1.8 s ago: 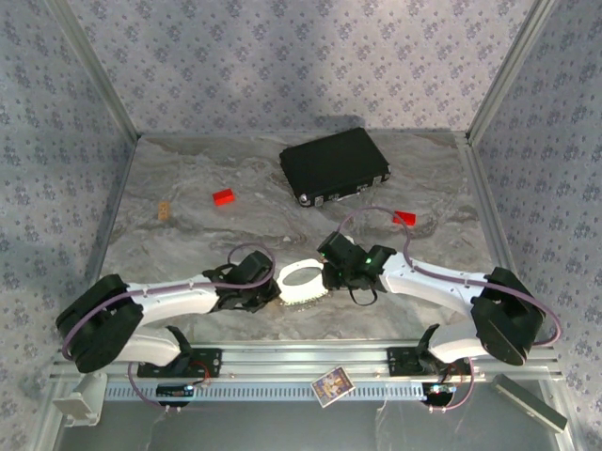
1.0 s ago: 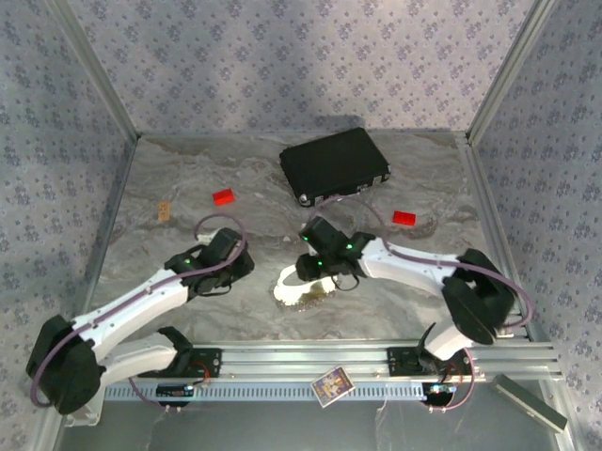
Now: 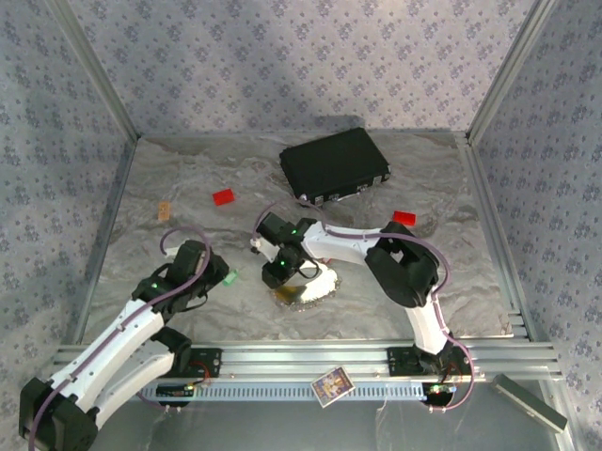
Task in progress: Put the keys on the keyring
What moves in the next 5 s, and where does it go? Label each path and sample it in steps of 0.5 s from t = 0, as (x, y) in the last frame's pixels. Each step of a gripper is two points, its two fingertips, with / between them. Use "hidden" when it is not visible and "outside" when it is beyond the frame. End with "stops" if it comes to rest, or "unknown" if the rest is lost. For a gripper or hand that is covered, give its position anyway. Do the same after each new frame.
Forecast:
large metal keyring plate: (306, 286) (306, 286) (306, 286) (299, 274) (293, 262) (290, 256) (294, 259) (297, 261) stops
key with red tag: (325, 259) (325, 259) (325, 259) (316, 262) (306, 265) (299, 264) (296, 257) (297, 259) (298, 264) stops
robot's left gripper: (209, 275)/(221, 266) (209, 274)/(220, 265) (209, 274)/(220, 265) (212, 267)/(225, 259) (220, 235)/(235, 235) (243, 222)/(256, 231) (268, 236)/(276, 249) (280, 247)/(285, 255) (289, 253)/(292, 257) (290, 259)/(290, 260) (291, 274)/(294, 281)
robot's right gripper: (271, 283)/(277, 277) (273, 284)/(277, 280) (275, 283)/(275, 283) (276, 274)/(276, 274) (288, 254)/(288, 254) (294, 243)/(295, 242) (296, 246)/(296, 245) (298, 250)/(298, 250) (296, 250)/(296, 250) stops

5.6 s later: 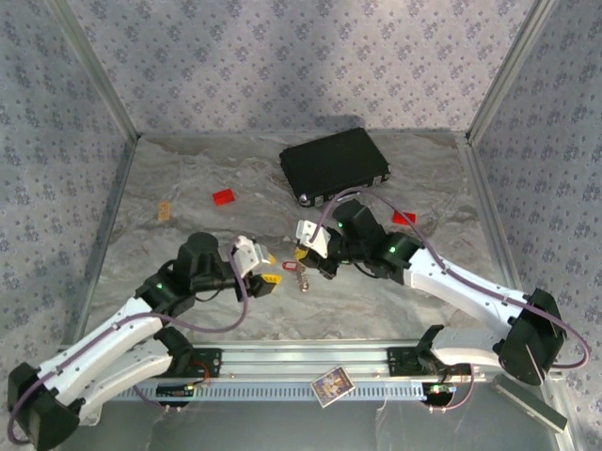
large metal keyring plate: (300, 266) (300, 266) (299, 266) (297, 268) (296, 271) (296, 271) (296, 272) (295, 275) (292, 279) stops
key with red tag: (291, 266) (295, 268) (296, 269) (293, 271) (292, 272) (294, 275) (298, 276) (298, 278) (294, 281) stops
robot's left gripper: (276, 262)/(281, 278) (288, 263)/(292, 271) (292, 265)/(294, 269) (292, 270)/(292, 270) (293, 281)/(295, 293) (277, 270)/(280, 287) (276, 256)/(280, 268) (284, 265)/(286, 273) (286, 270)/(287, 275) (287, 274)/(287, 274) (288, 275)/(288, 275)
robot's right gripper: (297, 255)/(297, 255) (296, 257)/(296, 257) (296, 257)/(296, 257) (294, 259)/(294, 259) (293, 262)/(293, 262) (295, 260)/(295, 259) (294, 263)/(294, 262) (292, 267)/(292, 267) (290, 271)/(290, 271) (287, 272)/(287, 272) (295, 273)/(296, 264)

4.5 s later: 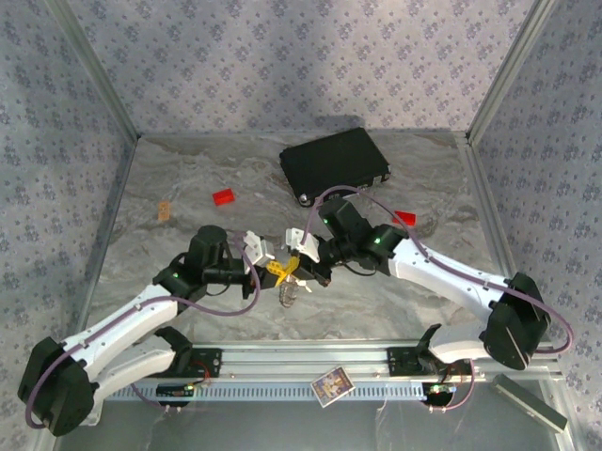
large metal keyring plate: (290, 278) (290, 279) (290, 280) (291, 275) (294, 263) (298, 251) (299, 249) (298, 254) (298, 259) stops
key with red tag: (298, 283) (297, 283) (296, 283) (294, 279) (290, 269) (286, 259) (286, 261) (286, 271) (287, 281) (286, 285) (282, 284)
robot's left gripper: (287, 274)/(287, 274) (288, 275)/(288, 275) (288, 275)/(288, 275) (287, 270)/(288, 276) (288, 271)/(288, 271) (288, 242)/(288, 242) (297, 226)/(297, 226) (297, 235)/(297, 234) (300, 242)/(300, 242) (300, 246)/(300, 246) (297, 248)/(298, 248)
robot's right gripper: (287, 272)/(287, 272) (295, 273)/(296, 264) (293, 276)/(293, 274) (291, 276)/(291, 276) (297, 272)/(298, 264) (301, 286)/(302, 278) (284, 282)/(286, 274) (298, 256)/(301, 251) (303, 245)/(306, 240) (303, 247)/(307, 242) (301, 251)/(306, 244)

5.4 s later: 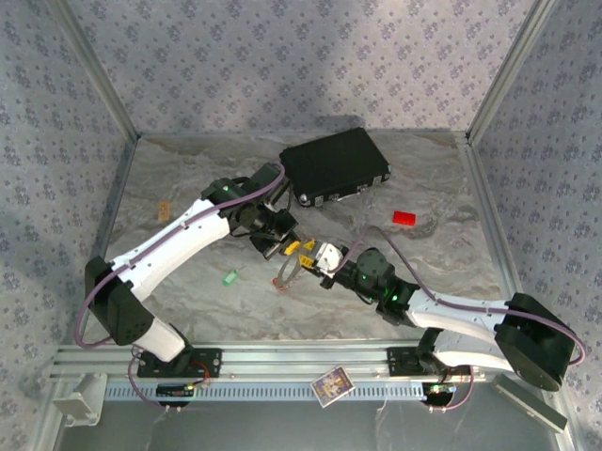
large metal keyring plate: (293, 263) (293, 262) (296, 263) (299, 262) (302, 266) (303, 270) (293, 276) (297, 280) (292, 274) (286, 267) (264, 249)
key with red tag: (279, 284) (280, 284) (284, 285) (285, 285) (288, 288) (293, 298) (292, 303) (309, 309) (303, 303) (298, 297) (275, 275)
robot's left gripper: (295, 249)/(295, 248) (297, 247)/(297, 247) (297, 246)/(297, 246) (261, 211)/(278, 206) (263, 222)/(275, 233) (285, 244)/(289, 258) (291, 255)/(293, 264) (292, 263)/(292, 263) (291, 265)/(291, 265) (283, 253)/(283, 253) (243, 219)/(243, 219)
robot's right gripper: (300, 254)/(304, 247) (298, 254)/(301, 247) (299, 247)/(299, 246) (304, 244)/(304, 244) (308, 250)/(308, 249) (304, 256)/(304, 256) (298, 262)/(298, 262) (295, 263)/(295, 262) (303, 269)/(304, 261) (308, 256)/(310, 248) (295, 269)/(298, 261)

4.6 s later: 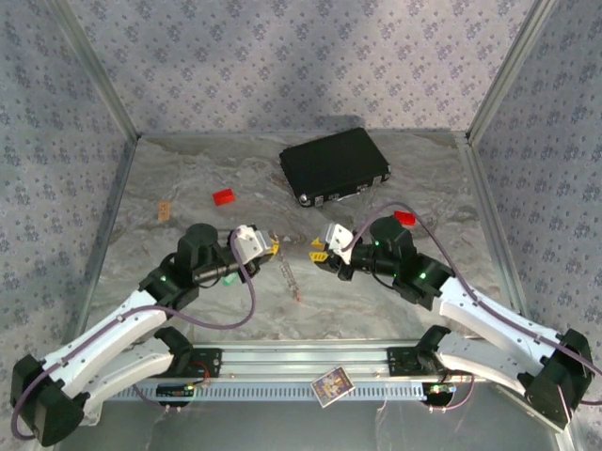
large metal keyring plate: (285, 266) (259, 245) (233, 225) (224, 220) (223, 221) (224, 222) (229, 225) (237, 235) (270, 242) (260, 238) (265, 241)
key with red tag: (297, 296) (270, 270) (242, 243) hidden hidden hidden (244, 250) (245, 256) (293, 275) (269, 260) (279, 269)
key with green tag: (232, 276) (232, 276) (232, 276) (231, 277) (231, 279) (245, 282) (286, 296) (301, 298) (297, 303) stops
robot's left gripper: (277, 245)/(277, 245) (238, 216)/(239, 216) (216, 206)/(217, 206) (207, 201)/(207, 201) (206, 202)/(207, 202) (206, 203)/(207, 203) (211, 205)/(211, 205) (234, 215)/(234, 215) (262, 223)/(262, 223) stops
robot's right gripper: (310, 254)/(313, 246) (290, 274)/(292, 266) (253, 280)/(255, 272) (234, 276)/(236, 268) (229, 275)/(230, 267) (244, 274)/(244, 274) (287, 289)/(287, 289) (304, 292)/(304, 291) (310, 296)/(314, 294) (297, 300)/(307, 292) (306, 294)/(310, 291)

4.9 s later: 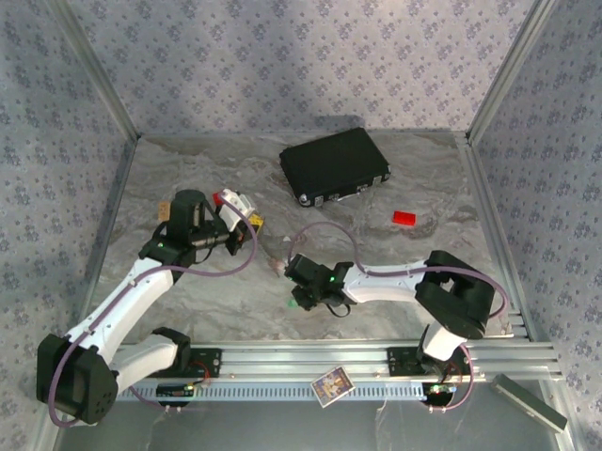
key with green tag: (297, 303) (306, 302) (306, 302) (306, 302) (306, 302) (306, 301) (307, 300) (311, 297) stops
robot's right gripper: (301, 294)/(307, 290) (316, 295)/(325, 290) (313, 295)/(327, 294) (321, 306)/(331, 299) (313, 301)/(320, 293) (313, 301)/(317, 297) (315, 300)/(315, 300) (322, 291)/(322, 291) (319, 296)/(321, 293) stops

